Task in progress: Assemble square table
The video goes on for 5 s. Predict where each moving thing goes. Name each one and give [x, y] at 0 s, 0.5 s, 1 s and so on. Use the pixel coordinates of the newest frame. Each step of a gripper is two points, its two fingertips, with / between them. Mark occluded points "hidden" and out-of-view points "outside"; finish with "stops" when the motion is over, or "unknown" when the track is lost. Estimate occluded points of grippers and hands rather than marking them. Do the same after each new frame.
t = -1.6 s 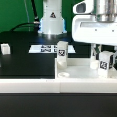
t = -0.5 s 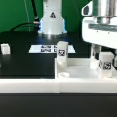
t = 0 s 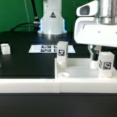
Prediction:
white table leg: [107, 65] [106, 65] [106, 65] [105, 65] [105, 65] [102, 65] stops
white square tabletop: [85, 69] [85, 69] [85, 69] [85, 69] [84, 69] [81, 68] stops
gripper: [97, 60]/outside [96, 60]/outside [102, 60]/[113, 61] [102, 59]/[109, 62] [105, 59]/[106, 62] [104, 59]/[102, 62] [103, 59]/[102, 62] [100, 42]/[99, 45] [99, 41]/[98, 44] [94, 37]/[95, 39] [78, 23]/[84, 20]

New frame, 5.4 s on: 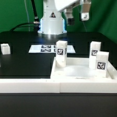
gripper: [68, 25]/[80, 22] [44, 28]/[60, 25] [41, 28]/[60, 27] [16, 33]/[35, 33] [16, 34]/[35, 34] [8, 40]/[25, 39] [6, 42]/[23, 41] [1, 45]/[18, 42] outside/[16, 43] outside/[15, 44] outside/[14, 46]

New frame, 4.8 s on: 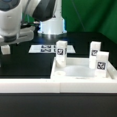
white table leg: [5, 49] [5, 49] [6, 49] [6, 49] [11, 42] [12, 38] [19, 27] [36, 25] [55, 26] [39, 22] [58, 40]
gripper: outside/[14, 45] outside/[13, 47] [2, 49]/[9, 48] [2, 49]/[9, 48] [8, 38]/[15, 37] [6, 38]/[14, 36] [17, 23]/[27, 22] [21, 24]/[31, 23] [48, 19]/[60, 19] [28, 20]/[40, 20] [52, 35]/[64, 34]

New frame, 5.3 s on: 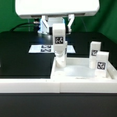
white table leg: [59, 40] [65, 40] [65, 40] [60, 49] [60, 51] [59, 55] [60, 58] [60, 59] [59, 61] stops
gripper: [53, 34]/[64, 34] [60, 36]/[71, 35] [60, 35]/[71, 34] [53, 44]/[64, 44] [56, 44]/[66, 44] [54, 50]/[64, 51] [57, 52]/[67, 53] [56, 56]/[67, 56] [50, 55]/[73, 57] [50, 55]/[73, 57] [46, 51]/[69, 51]

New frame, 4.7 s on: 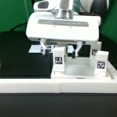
white table leg: [102, 64] [102, 64] [102, 64] [102, 64] [102, 64] [103, 64] [105, 65] [106, 65] [106, 65] [106, 65] [105, 65]
white table leg: [59, 61] [59, 61] [59, 61] [59, 61] [59, 61] [60, 61] [62, 62] [64, 63] [64, 63] [64, 63] [62, 63]
white square tabletop: [81, 68] [81, 68] [81, 68] [81, 68] [81, 68] [82, 68] [84, 69] [85, 69] [85, 69] [85, 69] [84, 69]
gripper: [46, 55]/[69, 57] [45, 48]/[68, 47] [45, 49]/[69, 48] [50, 57]/[73, 55] [50, 57]/[68, 55] [54, 56]/[64, 56] [59, 58]/[64, 59] [64, 57]/[65, 59] [62, 56]/[75, 59] [58, 56]/[78, 57] [48, 58]/[71, 56]

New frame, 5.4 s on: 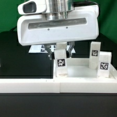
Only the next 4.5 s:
white table leg: [61, 63] [61, 63] [66, 64] [64, 64] [64, 64] [64, 64] [63, 64] [63, 64] stops
gripper: [53, 59]/[67, 57] [56, 58]/[66, 58] [67, 58]/[70, 61] [65, 58]/[70, 62] [58, 59]/[77, 61] [53, 60]/[78, 60] [60, 60]/[71, 60] [61, 60]/[68, 61] [61, 58]/[62, 61] [61, 58]/[75, 62]

